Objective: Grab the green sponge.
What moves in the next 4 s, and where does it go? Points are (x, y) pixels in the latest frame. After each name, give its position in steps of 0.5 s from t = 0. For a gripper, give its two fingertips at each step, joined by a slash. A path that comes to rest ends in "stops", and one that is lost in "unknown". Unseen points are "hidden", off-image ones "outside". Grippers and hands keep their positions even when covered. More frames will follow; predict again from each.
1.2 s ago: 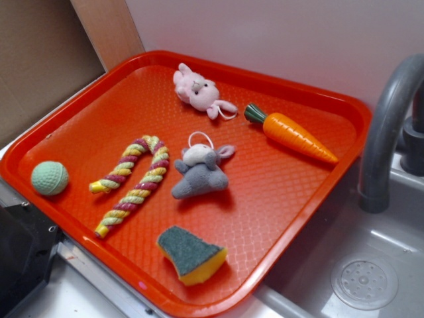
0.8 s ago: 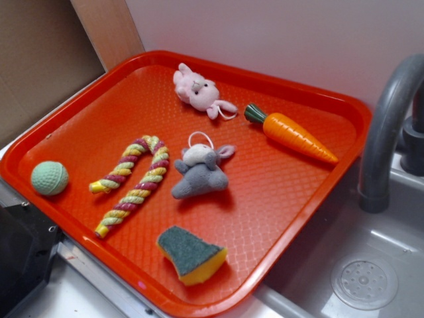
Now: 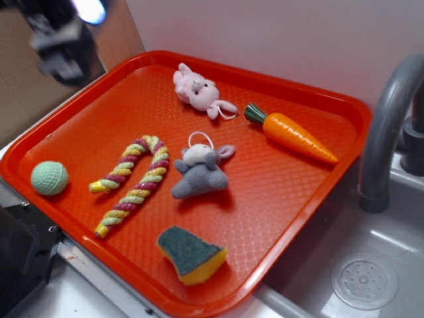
green and yellow sponge: (191, 254) (191, 254) (191, 254) (191, 254) (191, 254) (187, 228) (182, 201) (137, 122) (95, 53)
black robot gripper: (56, 43)/(96, 13) (135, 128)/(184, 100) (149, 222)/(195, 189) (163, 250)/(201, 216) (171, 264)/(202, 235) (166, 238)/(192, 210) (161, 212)/(183, 186) (118, 134)/(139, 106) (76, 66)/(99, 36)

